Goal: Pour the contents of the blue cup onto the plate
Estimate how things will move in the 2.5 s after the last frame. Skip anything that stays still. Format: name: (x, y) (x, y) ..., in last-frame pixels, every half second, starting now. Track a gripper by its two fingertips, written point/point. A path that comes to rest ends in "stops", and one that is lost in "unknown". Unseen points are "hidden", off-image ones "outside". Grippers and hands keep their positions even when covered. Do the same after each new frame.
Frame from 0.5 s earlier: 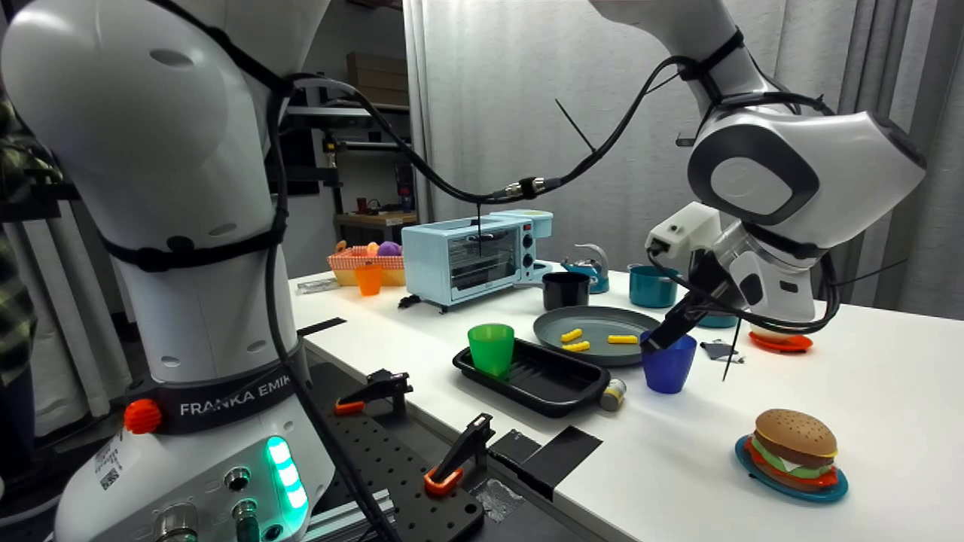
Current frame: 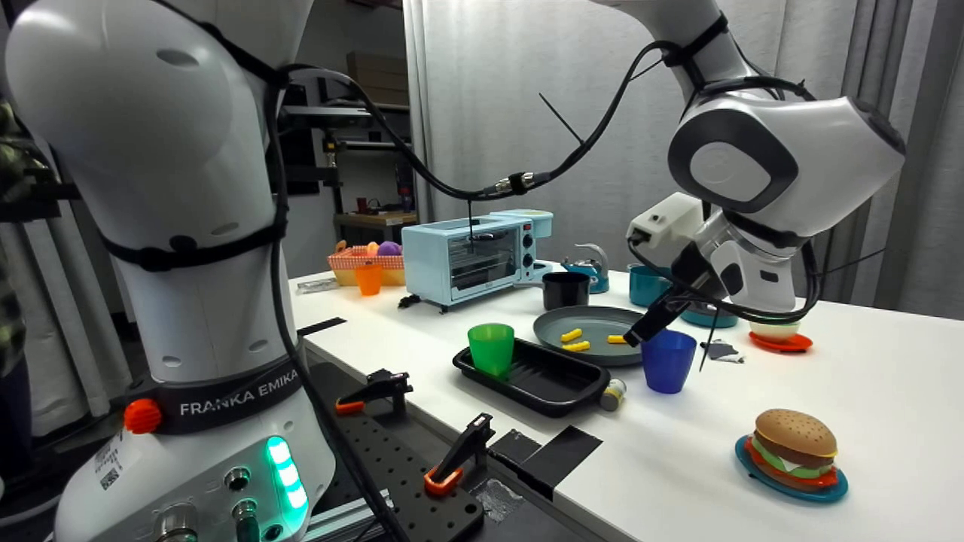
gripper: (629, 343)/(654, 316) (603, 346)/(624, 319) (591, 359)/(598, 334) (605, 344)/(593, 324) (640, 302)/(606, 295) (656, 265)/(609, 267)

